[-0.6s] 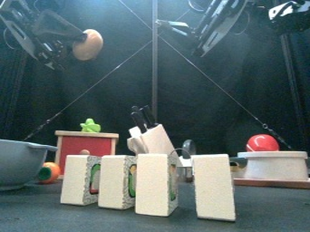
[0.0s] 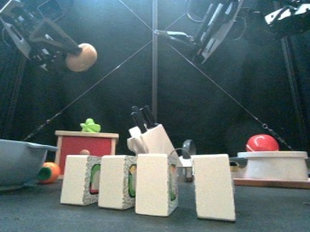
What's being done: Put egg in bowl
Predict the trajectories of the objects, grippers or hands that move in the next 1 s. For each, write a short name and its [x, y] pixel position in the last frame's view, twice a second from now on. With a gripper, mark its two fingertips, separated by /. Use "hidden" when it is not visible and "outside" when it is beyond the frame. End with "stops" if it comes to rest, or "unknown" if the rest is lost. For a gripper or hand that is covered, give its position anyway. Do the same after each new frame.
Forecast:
brown egg: [81, 58] [36, 86] hidden
left gripper: [81, 50]/[74, 62] [29, 80]/[34, 88] [3, 117]/[22, 121]

